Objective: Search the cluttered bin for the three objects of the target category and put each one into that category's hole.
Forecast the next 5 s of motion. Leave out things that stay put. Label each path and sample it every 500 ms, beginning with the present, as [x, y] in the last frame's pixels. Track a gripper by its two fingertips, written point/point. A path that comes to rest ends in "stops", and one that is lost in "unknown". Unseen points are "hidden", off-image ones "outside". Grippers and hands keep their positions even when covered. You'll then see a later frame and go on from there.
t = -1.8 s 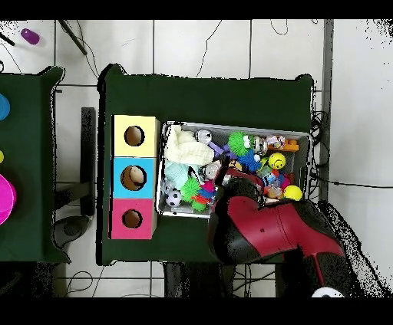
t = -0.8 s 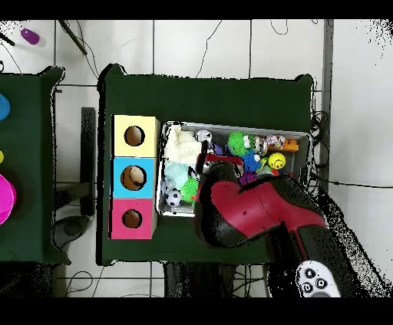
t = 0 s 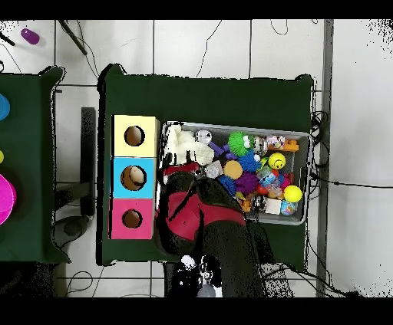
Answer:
gripper: [177, 153]/[191, 150] [203, 151]/[216, 150] [235, 148]/[248, 148] [211, 153]/[225, 152] [201, 157]/[214, 156] [208, 160]/[221, 159] [210, 161]/[223, 160] [211, 160]/[224, 159] [216, 154]/[230, 153] [226, 149]/[240, 149] [226, 147]/[240, 147]

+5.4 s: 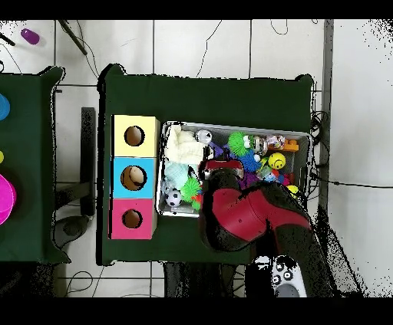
gripper: [214, 147]/[228, 147] [207, 149]/[221, 148] [211, 149]/[225, 149] [220, 150]/[233, 150] [226, 150]/[240, 150] [224, 151]/[238, 151] [225, 151]/[239, 151] [234, 150]/[248, 151] [231, 151]/[245, 151] [198, 141]/[212, 141] [199, 144]/[213, 144]

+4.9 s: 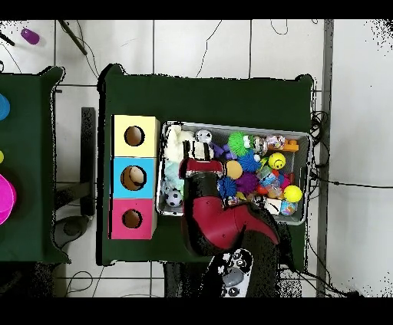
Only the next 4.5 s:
gripper: [195, 142]/[209, 142] [212, 146]/[225, 148] [212, 144]/[225, 145] [198, 154]/[212, 153] [210, 154]/[224, 154] [192, 147]/[206, 147] [187, 142]/[200, 144] [191, 133]/[205, 135] [193, 131]/[207, 132] [182, 152]/[196, 152]

